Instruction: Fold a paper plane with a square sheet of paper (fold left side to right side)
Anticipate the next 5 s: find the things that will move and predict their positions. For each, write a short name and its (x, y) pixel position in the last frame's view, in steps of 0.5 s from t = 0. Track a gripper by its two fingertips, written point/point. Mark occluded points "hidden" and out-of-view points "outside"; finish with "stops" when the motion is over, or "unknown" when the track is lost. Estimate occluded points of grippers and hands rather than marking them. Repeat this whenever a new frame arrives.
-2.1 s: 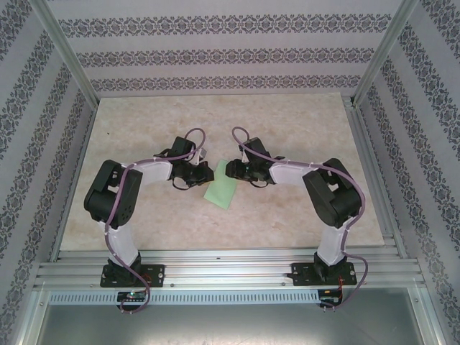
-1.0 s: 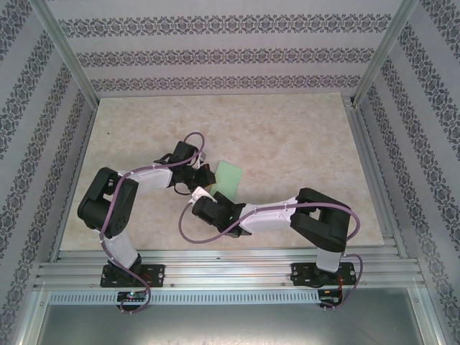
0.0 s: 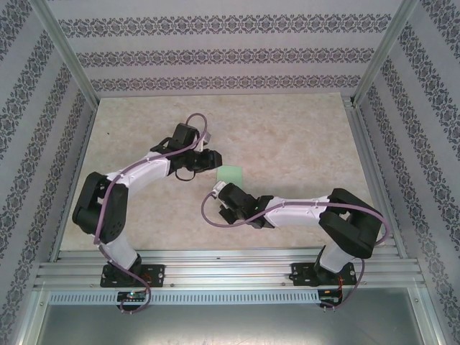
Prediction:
robot's left gripper: (215, 166)/(222, 164) (235, 177)/(240, 176) (235, 177)/(240, 176) (236, 177)/(240, 176) (236, 177)/(240, 176) (236, 177)/(240, 176) (237, 177)/(241, 177) (237, 177)/(241, 177) (237, 177)/(241, 177) (237, 177)/(241, 177) (227, 164)/(235, 162)
robot's right gripper: (224, 205)/(224, 205) (227, 205)/(227, 205) (233, 198)/(233, 198) (234, 198)/(234, 198) (235, 197)/(235, 197) stops

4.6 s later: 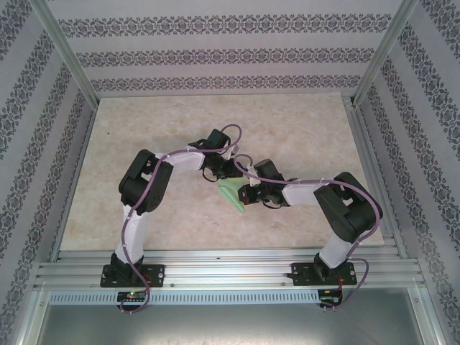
robot's left gripper: (237, 177)/(242, 176) (222, 160)/(228, 158) (229, 183)/(233, 182) (229, 187)/(232, 186) (226, 193)/(229, 192) stops
robot's right gripper: (239, 196)/(239, 196) (237, 196)/(237, 196) (237, 195)/(237, 195) (236, 195)/(236, 195) (236, 195)/(236, 195) (236, 194)/(240, 194) (231, 205)/(234, 206) (232, 208)/(235, 208) (239, 215)/(241, 216) (231, 202)/(232, 203) (231, 204)/(232, 204)

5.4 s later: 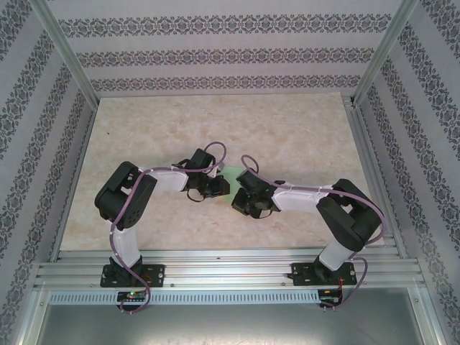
robot's left gripper: (226, 194)/(229, 193) (226, 194)/(229, 193) (226, 193)/(229, 193) (224, 188)/(227, 188) (231, 202)/(233, 202) (230, 203)/(233, 202) (224, 194)/(228, 193) (211, 184)/(216, 183) (200, 182)/(208, 179) (209, 190)/(217, 186) (213, 188)/(222, 184)
robot's right gripper: (236, 209)/(236, 209) (250, 215)/(250, 215) (238, 209)/(239, 209) (238, 209)/(238, 209) (239, 209)/(239, 209) (239, 209)/(239, 209) (238, 209)/(238, 209) (238, 209)/(238, 209) (241, 196)/(248, 197) (237, 188)/(245, 189) (240, 190)/(246, 191)

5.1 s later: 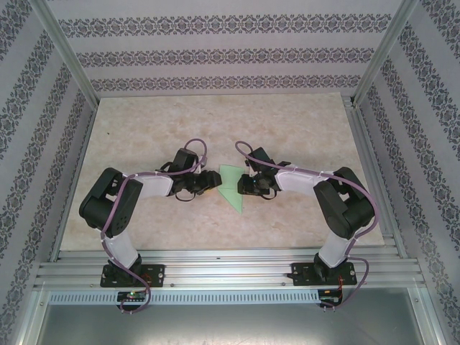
robot's left gripper: (214, 187)/(222, 183) (217, 187)/(225, 183) (219, 189)/(224, 186) (222, 186)/(224, 185) (224, 185)/(226, 184) (219, 185)/(225, 182) (213, 178)/(220, 175) (223, 189)/(230, 186) stops
robot's right gripper: (240, 190)/(246, 191) (241, 190)/(246, 191) (241, 191)/(246, 192) (236, 186)/(246, 185) (229, 203)/(238, 198) (234, 199)/(236, 198) (241, 203)/(243, 203) (239, 203)/(243, 202) (236, 200)/(240, 199) (234, 200)/(240, 199) (235, 206)/(243, 204)

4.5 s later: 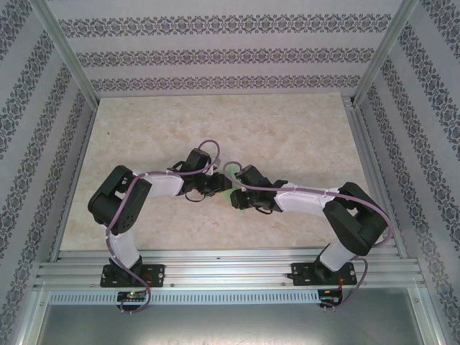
robot's right gripper: (234, 200)/(240, 199) (235, 206)/(243, 204) (238, 209)/(243, 208) (237, 209)/(242, 208) (238, 210)/(241, 209) (240, 209)/(241, 208) (239, 205)/(243, 204) (237, 200)/(240, 199) (236, 198)/(241, 197) (235, 193)/(238, 193) (236, 195)/(237, 195)

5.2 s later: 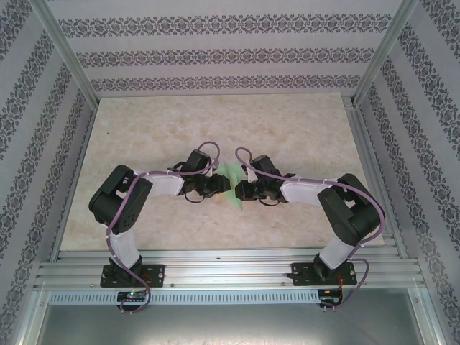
robot's left gripper: (224, 192)/(230, 189) (224, 192)/(230, 189) (223, 192)/(230, 189) (224, 191)/(230, 188) (230, 183)/(236, 180) stops
robot's right gripper: (236, 194)/(237, 194) (238, 194)/(239, 194) (237, 195)/(239, 195) (237, 195)/(238, 195) (236, 195)/(238, 195) (235, 194)/(238, 195) (238, 186)/(244, 187) (239, 181)/(244, 183) (238, 178)/(240, 179) stops

